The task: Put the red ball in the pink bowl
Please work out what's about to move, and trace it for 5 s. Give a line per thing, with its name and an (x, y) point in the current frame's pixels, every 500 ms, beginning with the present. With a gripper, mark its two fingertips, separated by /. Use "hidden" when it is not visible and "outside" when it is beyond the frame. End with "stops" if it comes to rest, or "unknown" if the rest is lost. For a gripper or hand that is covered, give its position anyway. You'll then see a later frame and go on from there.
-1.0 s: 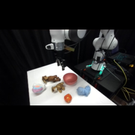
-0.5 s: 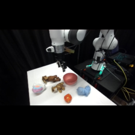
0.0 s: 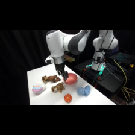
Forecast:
red ball with yellow spots: (68, 98) (68, 98) (68, 98) (68, 98) (68, 98) (68, 98) (68, 99) (66, 100) (62, 97) (60, 86) (62, 78)
gripper: (60, 75)/(65, 80) (58, 86)/(65, 92) (59, 91)/(65, 97) (64, 94)/(72, 100) (67, 93)/(75, 98) (67, 93)/(75, 98) (68, 96)/(73, 99) (68, 99)/(69, 99) (63, 96)/(64, 96) (61, 85)/(62, 86) (64, 77)/(64, 77)

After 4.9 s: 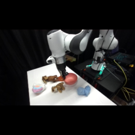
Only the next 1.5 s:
red ball with yellow spots: (61, 78) (67, 73) (71, 71) (72, 72)
gripper: (63, 78)/(64, 78) (69, 73)/(69, 73) (73, 71)/(73, 72) (74, 71)/(74, 72)

